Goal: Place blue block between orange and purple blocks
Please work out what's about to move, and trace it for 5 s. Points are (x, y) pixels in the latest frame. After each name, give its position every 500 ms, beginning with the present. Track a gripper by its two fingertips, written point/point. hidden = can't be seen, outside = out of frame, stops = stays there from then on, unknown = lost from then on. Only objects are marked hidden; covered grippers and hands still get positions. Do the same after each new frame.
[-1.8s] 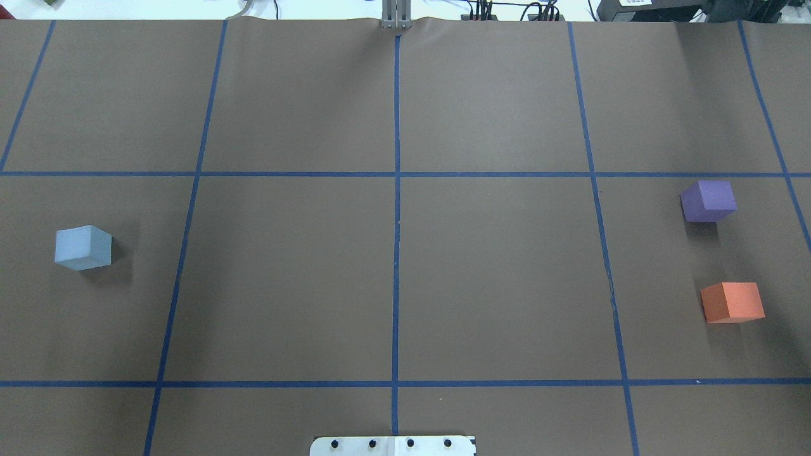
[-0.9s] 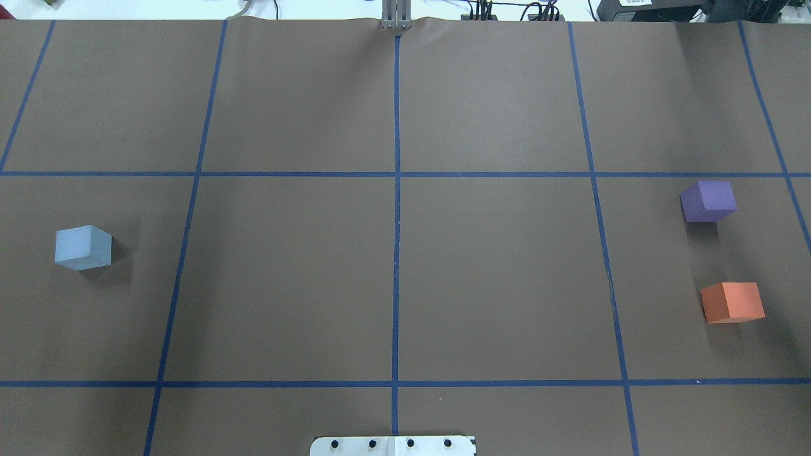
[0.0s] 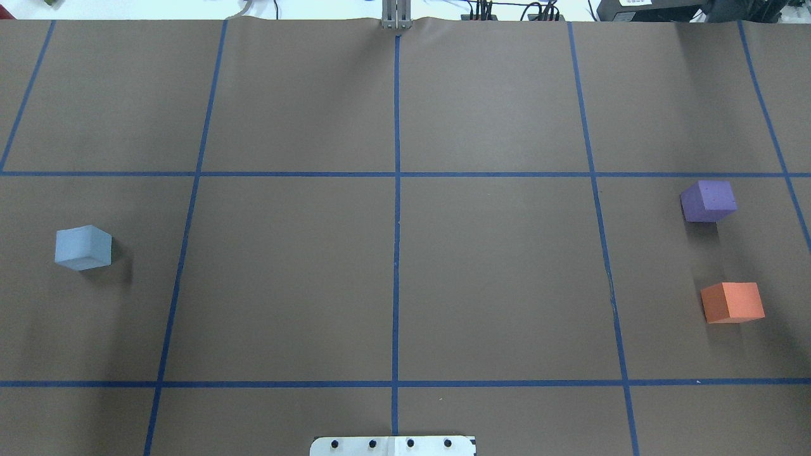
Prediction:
light blue block: (84, 247) (84, 247) (84, 247) (84, 247) (84, 247) (84, 247) (182, 231) (296, 212) (436, 229) (485, 255) (495, 263)
robot's left gripper: outside outside outside/(4, 207) (23, 230)/(72, 225) (49, 246)/(98, 241) (59, 250)/(107, 245) (114, 236)/(145, 233) (282, 213)/(312, 207) (425, 226)/(457, 224) (467, 257)/(498, 257) (475, 263)/(507, 264)

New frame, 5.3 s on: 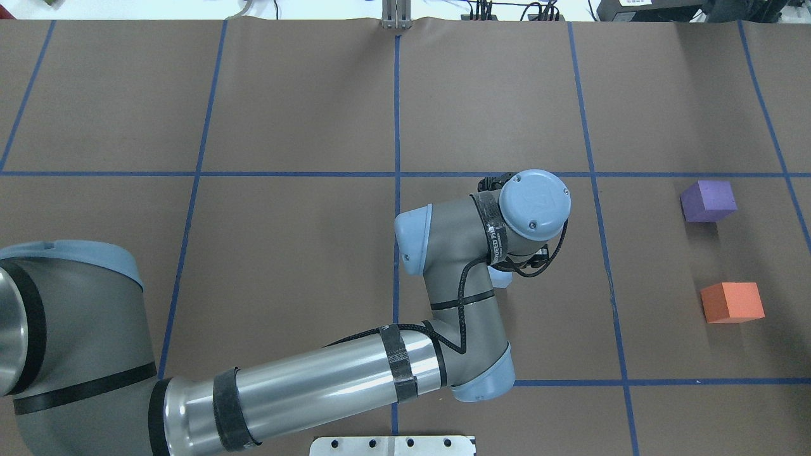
light blue block: (493, 266) (493, 266) (493, 266) (493, 266) (493, 266) (493, 266) (493, 266) (493, 266) (491, 265) (490, 265) (517, 255)
robot's left gripper: (473, 265)/(511, 266) (468, 247)/(519, 247) (367, 203)/(421, 200) (236, 172)/(288, 170) (205, 166)/(255, 165) stops
robot's right gripper: outside outside (697, 155)/(745, 162) (549, 199)/(598, 211) (488, 236)/(534, 246) (478, 245)/(523, 254) (478, 253)/(521, 261) (475, 260)/(517, 265) (469, 260)/(508, 258) (471, 261)/(508, 258) (485, 247)/(516, 246)

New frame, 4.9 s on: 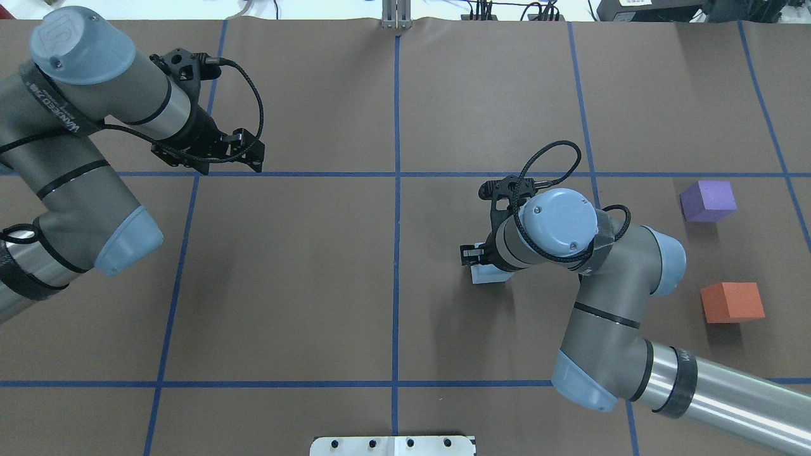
light blue block: (490, 262) (585, 235) (705, 245) (735, 257) (731, 255) (727, 253) (725, 249) (721, 247) stops
robot's right gripper: (475, 258)/(506, 255) (563, 224)/(595, 226) (685, 237)/(718, 238) (715, 250)/(747, 251) (716, 250)/(747, 252) (708, 244)/(738, 246) (706, 243)/(736, 244) (704, 240)/(733, 240) (705, 240)/(734, 240) (701, 240)/(729, 240) (697, 241)/(735, 241)

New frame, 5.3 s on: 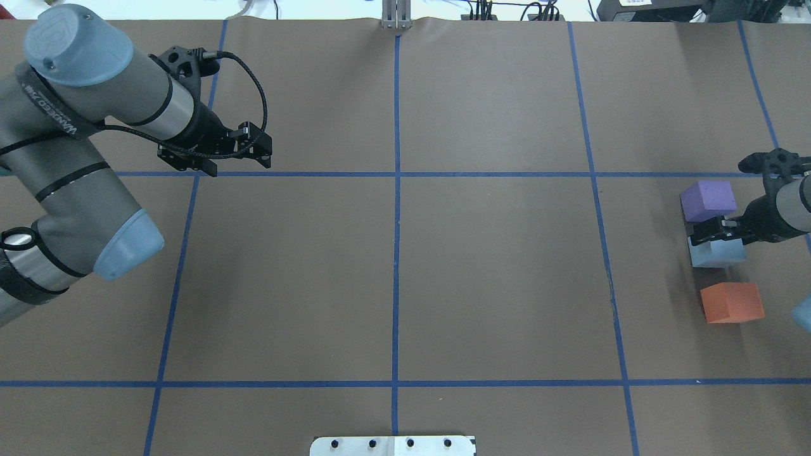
robot's left gripper: (218, 171)/(267, 164) (217, 169)/(266, 162) (138, 174)/(189, 174) outside/(18, 160) outside outside outside outside outside stops
robot's right gripper: (696, 240)/(740, 239) (731, 234)/(777, 235) (784, 200)/outside outside outside outside outside outside outside outside outside

